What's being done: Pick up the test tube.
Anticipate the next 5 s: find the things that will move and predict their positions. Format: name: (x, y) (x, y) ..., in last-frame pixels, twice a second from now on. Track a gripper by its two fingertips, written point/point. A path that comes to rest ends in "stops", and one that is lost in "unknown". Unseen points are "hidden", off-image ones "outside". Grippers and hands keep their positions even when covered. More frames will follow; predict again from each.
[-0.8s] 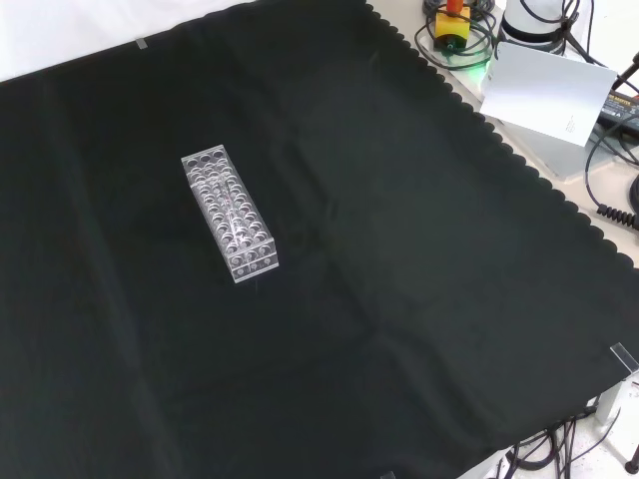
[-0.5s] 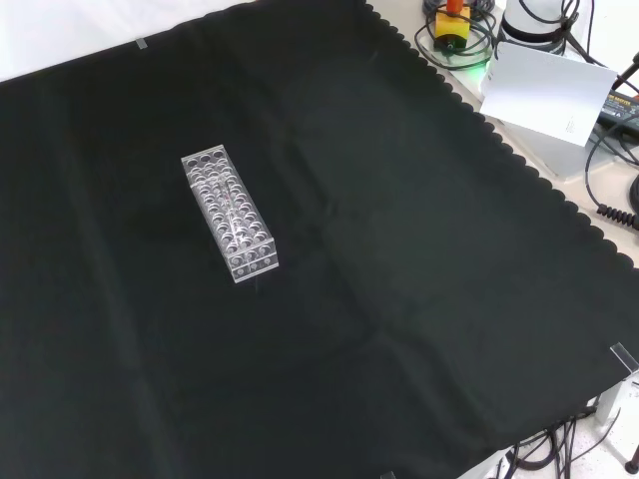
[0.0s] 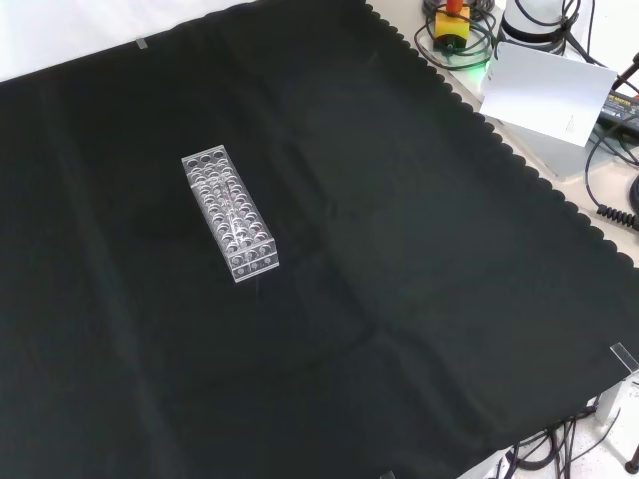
white robot gripper with black fingers: outside outside outside outside (179, 88)/(250, 90) (171, 125)/(240, 123) (177, 156)/(240, 151) (188, 179)/(241, 172) (199, 189)/(247, 182) (212, 197)/(256, 191) (220, 196)/(238, 194)

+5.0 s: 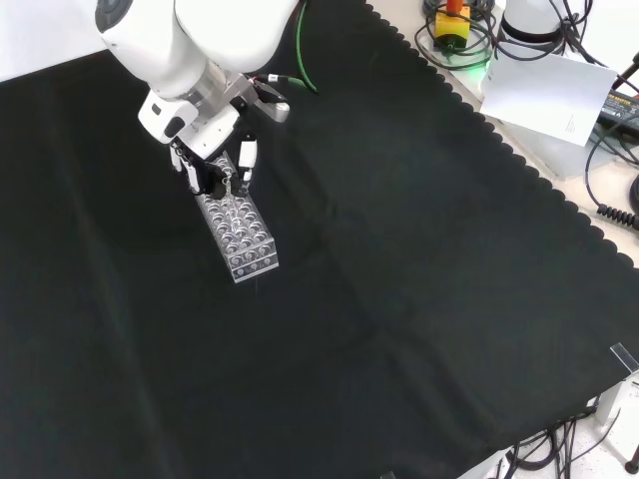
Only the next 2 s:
clear test tube: (232, 210) (231, 205) (229, 198) (224, 187) (220, 179)
white robot gripper with black fingers: (220, 196)/(238, 194) (219, 190)/(236, 190) (216, 183)/(234, 184) (209, 172)/(227, 173) (203, 164)/(222, 165)

